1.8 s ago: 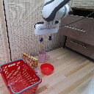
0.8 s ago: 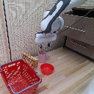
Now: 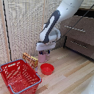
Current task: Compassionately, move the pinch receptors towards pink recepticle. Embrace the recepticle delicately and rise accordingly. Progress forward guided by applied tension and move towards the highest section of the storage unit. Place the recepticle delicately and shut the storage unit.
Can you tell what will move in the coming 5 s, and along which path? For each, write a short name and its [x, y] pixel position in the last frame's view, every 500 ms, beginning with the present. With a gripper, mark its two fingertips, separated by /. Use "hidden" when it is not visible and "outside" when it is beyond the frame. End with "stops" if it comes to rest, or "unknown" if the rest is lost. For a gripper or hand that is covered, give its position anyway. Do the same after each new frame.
pink mug: [43, 57] [42, 57] [42, 56] [43, 51] [44, 46] [45, 35] [46, 23] [49, 12] [56, 7] [64, 2] [72, 0]
gripper: [49, 53]/[42, 54] [47, 55]/[42, 56] [45, 55]/[44, 56] [46, 54]/[46, 54] [47, 46]/[47, 46] [48, 36]/[47, 36] [49, 24]/[48, 24] [52, 12]/[51, 12] outside outside outside

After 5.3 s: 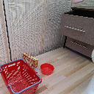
pink mug: [77, 0] [83, 1] [87, 3] hidden hidden hidden hidden hidden hidden hidden hidden
gripper: outside outside [93, 3]/[93, 3] outside/[92, 6] outside/[88, 5] outside/[83, 4] outside/[80, 2] [86, 1]/[76, 5] [85, 0]/[75, 6] outside/[73, 8] [78, 2]/[71, 12]

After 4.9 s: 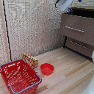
brown drawer with metal handle: [78, 27] [78, 27] [78, 27] [78, 27] [78, 27] [78, 27] [78, 27] [79, 27] [81, 26] [83, 24] [86, 23]
gripper: [79, 2]/[71, 11] [75, 5]/[69, 15] [70, 12]/[66, 22] [67, 23]/[64, 32] [68, 24]/[65, 33] [72, 25]/[68, 33] [76, 27]/[72, 34] [75, 28]/[74, 30] [77, 26]/[77, 27] [80, 23]/[79, 25] [84, 22]/[83, 24]

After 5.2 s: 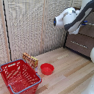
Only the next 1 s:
gripper: [86, 22]/[85, 23] [87, 22]/[87, 23] [84, 22]/[83, 25]

